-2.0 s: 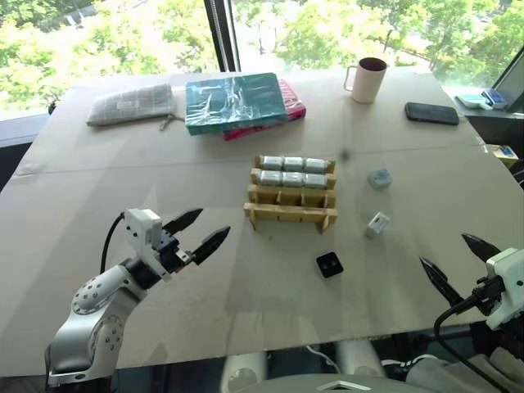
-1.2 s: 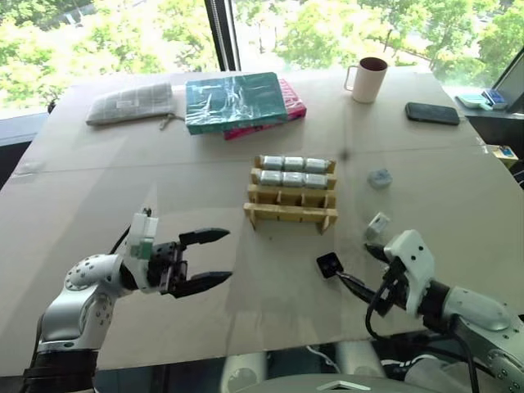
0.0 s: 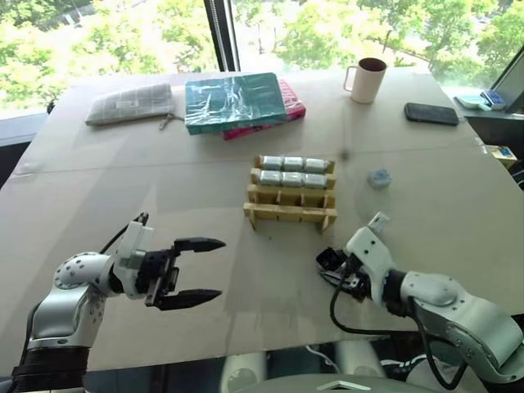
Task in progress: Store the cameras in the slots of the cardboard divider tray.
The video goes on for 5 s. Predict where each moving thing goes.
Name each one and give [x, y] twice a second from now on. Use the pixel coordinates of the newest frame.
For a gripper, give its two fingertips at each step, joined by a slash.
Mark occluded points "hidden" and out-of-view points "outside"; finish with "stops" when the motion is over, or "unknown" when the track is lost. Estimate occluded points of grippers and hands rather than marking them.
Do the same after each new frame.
black camera: [329, 260] [336, 241] [318, 206] [317, 203] [294, 179] [277, 181] [272, 188] [264, 192] stops
white camera: [377, 224] [377, 224] hidden hidden [383, 228] [384, 228] [383, 228] [376, 223] [380, 224] [385, 222] [377, 203]
left gripper: [226, 244]/[222, 292] [260, 224]/[265, 251] [315, 201]/[319, 211] [316, 195]/[321, 203] [301, 173]/[307, 181] [284, 175]/[288, 189] [277, 180]/[281, 197] [269, 146]/[271, 172] [252, 203]/[250, 244] [252, 216]/[250, 259] [245, 216]/[248, 255]
right gripper: [318, 273]/[334, 251] [329, 253]/[338, 227] [314, 220]/[317, 189] [308, 219]/[313, 182] [333, 228]/[355, 182] [360, 236]/[394, 194] [368, 237]/[407, 197] [378, 236]/[420, 205] [368, 219]/[400, 208] [371, 217]/[395, 213] [368, 210]/[384, 197]

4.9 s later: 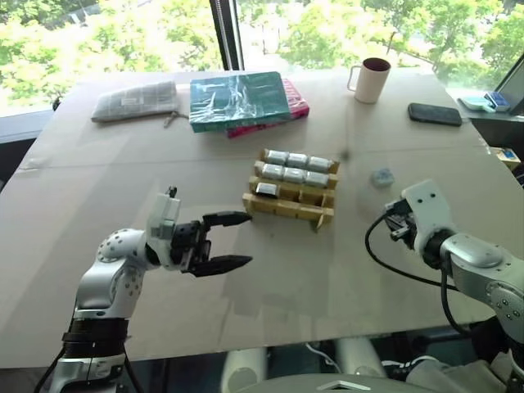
white camera: [395, 211] [305, 172] [299, 181] [293, 190] [292, 194] [289, 194] [292, 194] stops
blue-gray camera: [382, 178] [380, 178] hidden hidden hidden [377, 176] [381, 176] [384, 171] [357, 168] [331, 168] [324, 172]
left gripper: [252, 217]/[253, 259] [215, 213]/[228, 241] [210, 215]/[225, 244] [206, 218]/[223, 247] [207, 218]/[224, 249] [234, 205]/[247, 238] [238, 204]/[251, 237] [239, 196]/[253, 226] [283, 176]/[294, 190] [321, 162]/[328, 168] [322, 165]/[328, 176]
right gripper: [385, 216]/[402, 205] [300, 184]/[312, 166] [296, 194]/[306, 173] [291, 203]/[300, 181] [285, 213]/[290, 174] [377, 160]/[411, 147] [370, 170]/[399, 161] [375, 175]/[397, 162] [348, 181]/[365, 156] [334, 189]/[350, 155] [356, 206]/[381, 170]

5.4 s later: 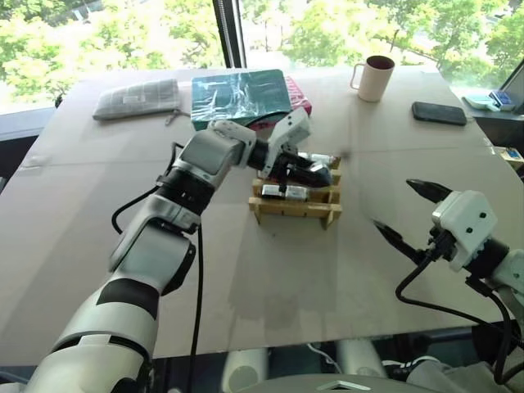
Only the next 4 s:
blue-gray camera: [319, 175] [320, 186] [323, 194] stops
left gripper: [323, 167]/[327, 183] [323, 173]/[325, 198] [323, 174]/[323, 210] [321, 160]/[323, 194] [326, 174]/[329, 197] [329, 181]/[332, 198] [328, 180]/[331, 196] [291, 171]/[300, 187] [240, 174]/[257, 194]
right gripper: [373, 219]/[406, 181] [376, 229]/[410, 189] [376, 237]/[411, 196] [376, 234]/[410, 196] [377, 244]/[412, 203] [379, 247]/[414, 206] [380, 249]/[416, 208] [385, 246]/[422, 210] [396, 239]/[434, 210]

